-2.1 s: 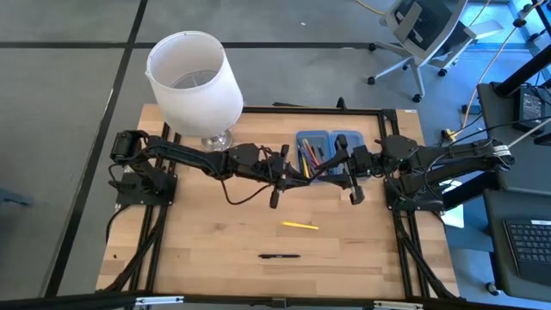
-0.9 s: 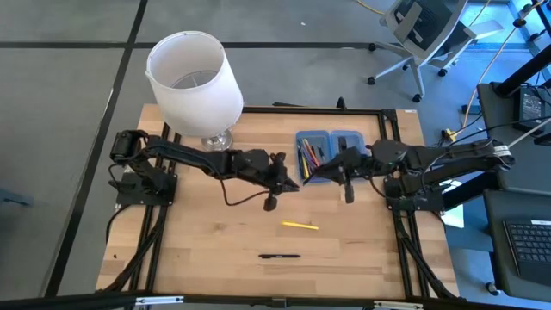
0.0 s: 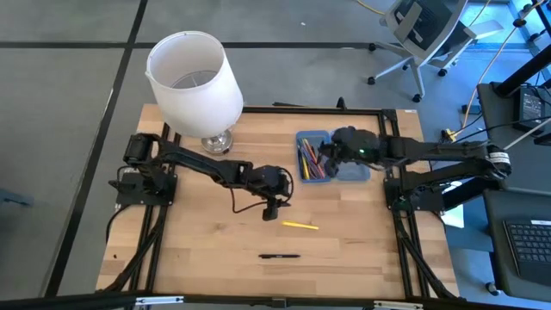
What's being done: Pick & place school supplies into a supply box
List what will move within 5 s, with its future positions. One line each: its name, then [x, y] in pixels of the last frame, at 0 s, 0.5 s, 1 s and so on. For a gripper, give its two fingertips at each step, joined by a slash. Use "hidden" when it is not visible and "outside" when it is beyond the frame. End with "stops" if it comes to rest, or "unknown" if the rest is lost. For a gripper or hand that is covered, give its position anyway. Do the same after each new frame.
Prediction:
yellow pen: [300, 225] [300, 225] [300, 225] [300, 225] [300, 225] [300, 225] [301, 225] [303, 220] [308, 211] [310, 192] [310, 174]
robot's left gripper: [290, 197]/[290, 205] [289, 209]/[288, 216] [289, 212]/[288, 219] [291, 220]/[291, 227] [290, 221]/[289, 228] [287, 218]/[286, 225] [286, 219]/[285, 222] [286, 218]/[286, 221] [290, 210]/[290, 212] [294, 189]/[294, 192] [288, 169]/[288, 172]
robot's right gripper: [319, 149]/[320, 148] [316, 154]/[317, 153] [316, 156]/[317, 155] [315, 156]/[318, 154] [315, 157]/[318, 154] [314, 159]/[318, 156] [314, 159]/[317, 156] [307, 156]/[309, 152] [314, 177]/[313, 172] [320, 171]/[319, 165] [326, 164]/[324, 158]

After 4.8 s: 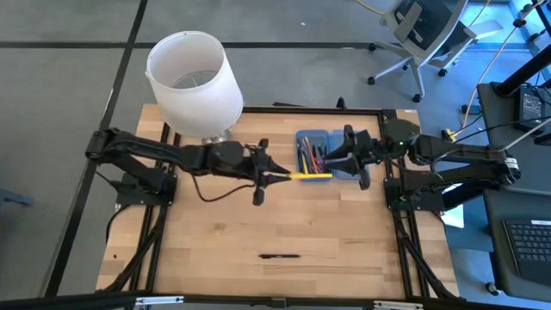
yellow pen: [310, 176] [310, 171] [312, 168] [312, 167] [312, 167] [312, 165] [312, 161] [312, 158] [313, 155] [325, 150] [321, 156]
robot's left gripper: [290, 174]/[290, 178] [291, 169]/[291, 172] [293, 166]/[292, 170] [293, 166]/[292, 170] [293, 166]/[292, 170] [293, 165]/[293, 169] [293, 163]/[293, 167] [286, 160]/[287, 168] [281, 190]/[280, 197] [279, 219]/[278, 226] [275, 231]/[273, 238]
robot's right gripper: [325, 166]/[323, 159] [320, 171]/[318, 164] [313, 173]/[311, 166] [311, 174]/[309, 166] [313, 179]/[307, 163] [315, 171]/[311, 156] [313, 165]/[312, 161] [311, 165]/[310, 162] [311, 153]/[311, 151] [322, 147]/[324, 145] [317, 159]/[319, 158]

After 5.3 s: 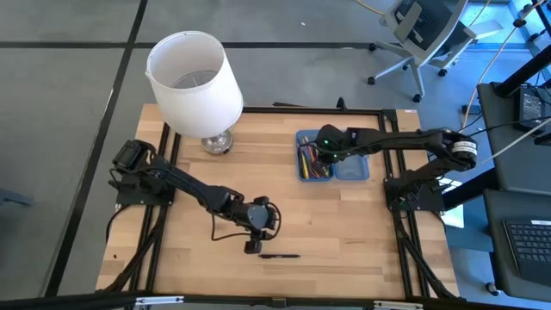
black pen: [279, 256] [279, 256] [279, 256] [280, 255] [281, 251] [281, 247] [282, 243] [282, 242] [283, 243] [286, 235] [292, 215]
robot's left gripper: [274, 230]/[273, 236] [271, 246]/[269, 254] [269, 252]/[267, 262] [268, 249]/[267, 254] [268, 247]/[268, 249] [270, 247]/[270, 249] [272, 240]/[272, 242] [273, 240]/[273, 242] [274, 241]/[273, 242] [275, 238]/[274, 239] [280, 227]/[280, 229]
robot's right gripper: [318, 160]/[320, 158] [318, 160]/[320, 158] [318, 160]/[319, 158] [318, 160]/[319, 158] [317, 162]/[319, 160] [316, 159]/[318, 157] [313, 161]/[315, 159] [315, 162]/[316, 160] [314, 162]/[317, 158] [306, 169]/[307, 163] [321, 175]/[322, 169]

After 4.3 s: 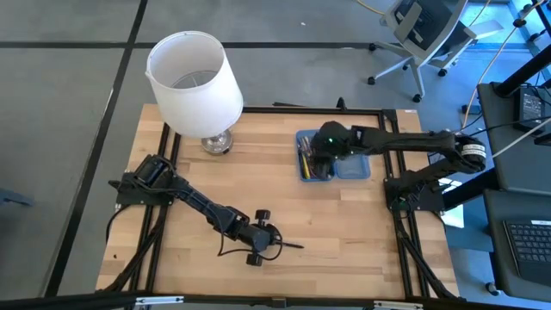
black pen: [283, 243] [289, 223] [295, 202] [306, 186] [317, 178] [317, 175] [315, 173] [310, 173] [308, 165] [318, 159] [319, 158]
robot's left gripper: [274, 241]/[273, 242] [276, 235]/[276, 237] [281, 207]/[281, 208] [290, 185]/[290, 186] [295, 179]/[294, 181] [295, 176]/[295, 177] [295, 175]/[295, 177] [294, 175]/[293, 181] [283, 164]/[284, 172] [274, 169]/[276, 176] [274, 171]/[276, 178]
robot's right gripper: [308, 164]/[309, 160] [314, 175]/[314, 169] [332, 172]/[332, 165] [332, 182]/[331, 174] [314, 180]/[312, 172] [311, 183]/[308, 175] [312, 180]/[310, 173] [310, 177]/[309, 175] [306, 167]/[307, 165] [317, 151]/[318, 149] [312, 156]/[313, 155]

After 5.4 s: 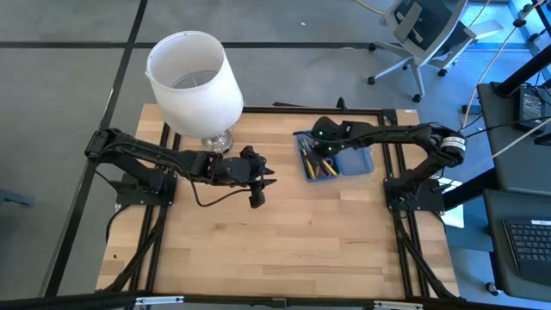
yellow pen: [325, 162] [325, 162] [325, 162] [325, 162] [325, 162] [325, 162] [325, 162] [321, 163] [315, 167] [305, 181] [305, 189]
blue plastic supply box with hinged lid: [334, 153] [335, 153] [335, 153] [335, 153] [335, 153] [335, 153] [335, 153] [333, 154] [328, 157] [315, 172] [315, 188]
robot's right gripper: [314, 155]/[315, 154] [313, 157]/[316, 154] [309, 156]/[312, 153] [313, 158]/[316, 154] [312, 160]/[316, 156] [304, 166]/[307, 162] [303, 162]/[306, 158] [302, 165]/[306, 161] [301, 171]/[303, 167] [301, 203]/[301, 198] [309, 229]/[307, 224]

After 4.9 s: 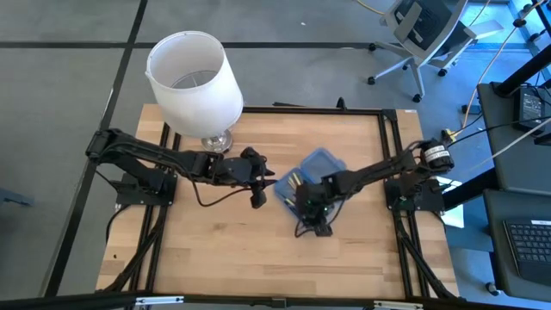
yellow pen: [304, 189] [307, 192] [310, 196] [310, 197] [306, 202] [305, 209] [305, 212] [305, 212] [305, 212] hidden hidden
blue plastic supply box with hinged lid: [313, 187] [319, 190] [325, 194] [326, 195] [318, 193] [308, 193] [303, 193] [303, 193] [303, 193] [291, 190] [276, 187]
robot's left gripper: [274, 174]/[276, 180] [286, 199]/[287, 202] [286, 205]/[286, 205] [288, 201]/[288, 201] [286, 208]/[286, 208] [284, 223]/[284, 223] [285, 225]/[285, 226] stops
robot's right gripper: [307, 228]/[306, 222] [314, 236]/[313, 230] [312, 236]/[311, 230] [310, 236]/[309, 230] [310, 235]/[310, 229] [307, 227]/[307, 221] [306, 224]/[305, 217] [307, 228]/[305, 221] [308, 234]/[306, 228] [302, 224]/[301, 218] [296, 209]/[296, 203]

